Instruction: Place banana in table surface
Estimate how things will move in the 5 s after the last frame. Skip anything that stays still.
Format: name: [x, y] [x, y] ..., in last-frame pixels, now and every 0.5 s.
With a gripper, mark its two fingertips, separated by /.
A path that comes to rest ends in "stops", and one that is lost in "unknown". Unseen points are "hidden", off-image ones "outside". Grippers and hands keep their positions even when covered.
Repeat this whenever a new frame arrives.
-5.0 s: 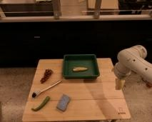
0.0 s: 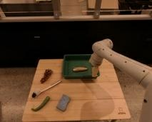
robot's right gripper: [93, 76]/[89, 63] [92, 75]/[88, 62] [91, 73]/[87, 60] [89, 72]/[86, 59] [88, 72]/[85, 59] [89, 72]/[86, 59] [88, 72]/[86, 60] [88, 73]/[86, 61] [88, 73]/[86, 61] [87, 73]/[86, 62] [87, 74]/[86, 63]

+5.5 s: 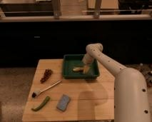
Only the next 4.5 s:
small yellow banana: [80, 69] [80, 69] [81, 68] [81, 67] [81, 67] [82, 66] [82, 65] [82, 65] [83, 64] [83, 63]
robot's right gripper: [83, 73]/[82, 62] [81, 73]/[79, 62] [80, 74]/[79, 63] [81, 72]/[80, 66] [81, 69]/[81, 69] [81, 68]/[81, 68] [81, 66]/[81, 65] [82, 66]/[82, 63] [83, 65]/[83, 62] [84, 65]/[83, 61]

